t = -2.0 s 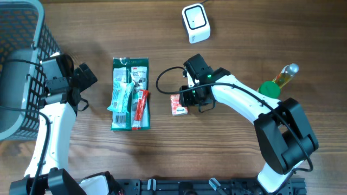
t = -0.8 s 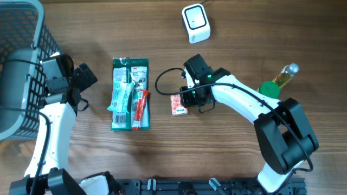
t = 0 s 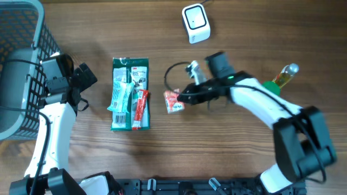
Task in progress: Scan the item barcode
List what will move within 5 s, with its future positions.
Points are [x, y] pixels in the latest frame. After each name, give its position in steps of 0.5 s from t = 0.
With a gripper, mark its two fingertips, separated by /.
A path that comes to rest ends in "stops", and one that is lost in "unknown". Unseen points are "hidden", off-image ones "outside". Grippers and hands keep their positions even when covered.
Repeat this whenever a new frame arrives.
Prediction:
small red tissue pack: [174, 101] [192, 84] [192, 84] [209, 77] hidden hidden hidden [227, 76] [225, 92] [228, 96] [231, 95]
robot's right gripper: [179, 98]/[179, 98] [197, 83]/[197, 83] [197, 83]/[197, 83] [217, 46]/[217, 46] [203, 17]/[203, 17] [198, 17]/[198, 16] [198, 16]/[198, 16] [227, 55]/[228, 54] [226, 94]/[237, 91] [193, 97]/[202, 95] [207, 99]/[218, 98]

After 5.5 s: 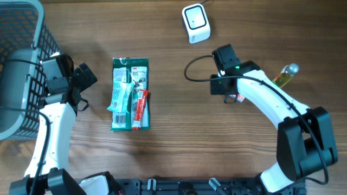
small red tissue pack: [235, 94] [236, 93] [232, 101] [239, 102] [243, 102] [243, 102] [243, 102] [243, 102] [243, 102] hidden [243, 102]
red stick sachet: [140, 109] [140, 109] [140, 109] [140, 109] [140, 109] [145, 110] [158, 109] hidden [186, 100] [181, 101] [180, 101]
robot's right gripper: [217, 89]/[228, 89] [230, 79]/[237, 80] [219, 86]/[228, 88] [225, 99]/[225, 99] [166, 81]/[175, 82] [133, 128]/[140, 128] [155, 130]/[155, 130] [185, 120]/[190, 116] [187, 90]/[198, 91] [169, 90]/[178, 90] [183, 115]/[191, 114]

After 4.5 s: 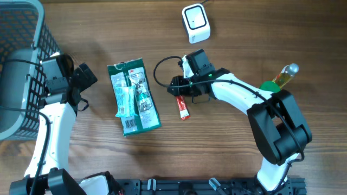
red stick sachet: [181, 101] [180, 101] [178, 99] [182, 82] [182, 83] [199, 37] [205, 25] [206, 23] [210, 17] [228, 88] [229, 99]
robot's right gripper: [169, 90]/[178, 90] [183, 115]/[191, 114] [185, 112]/[191, 112] [188, 98]/[189, 98] [188, 100]/[189, 100] [203, 70]/[203, 70] [228, 25]/[228, 24] [217, 28]/[217, 28] [214, 33]/[214, 32] [226, 94]/[226, 94] [214, 100]/[239, 99]

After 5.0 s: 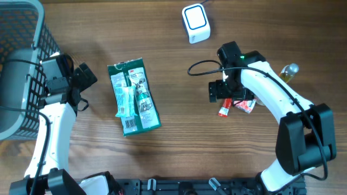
light teal wipes packet: [125, 101] [125, 101] [125, 101] [125, 101] [125, 101] [125, 101] [141, 96] [180, 95] stops
robot's right gripper: [214, 100]/[239, 99] [200, 58]/[224, 58] [200, 58]/[224, 58] [199, 57]/[224, 57] [143, 86]/[152, 85] [125, 97]/[136, 93] [149, 80]/[149, 80] [177, 87]/[195, 93] [173, 101]/[173, 101] [172, 99]/[172, 99] [165, 94]/[165, 94]

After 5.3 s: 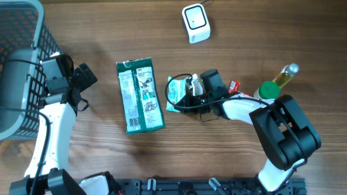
light teal wipes packet: [177, 95] [178, 93] [178, 96] [181, 103] [182, 103] [180, 103] [176, 104] [172, 105] [189, 57] [206, 11] [202, 20]
robot's right gripper: [176, 108]/[176, 108] [180, 78]/[180, 78] [181, 62]/[185, 61] [189, 91]/[205, 90] [194, 97]/[210, 100] [184, 103]/[195, 106] [182, 105]/[186, 106] [180, 105]/[181, 105] [206, 48]/[207, 48] [213, 8]/[214, 7] [203, 27]/[203, 26]

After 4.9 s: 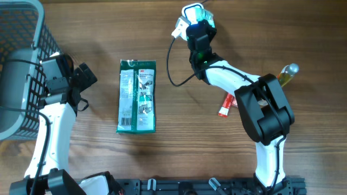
light teal wipes packet: [203, 20] [201, 21] hidden [215, 100] stops
green 3M gloves package: [137, 96] [137, 96] [137, 96] [137, 96] [136, 96] [140, 97] [144, 99] [145, 99] [149, 97] [156, 95] [163, 93]
robot's right gripper: [204, 23]/[205, 22] [200, 27]/[201, 26] [209, 29]/[210, 28] [214, 96]/[229, 89] [143, 92]/[159, 90] [162, 102]/[176, 99] [138, 102]/[148, 97] [140, 96]/[150, 90] [150, 92]/[157, 89] [143, 94]/[149, 92] [159, 94]/[164, 92]

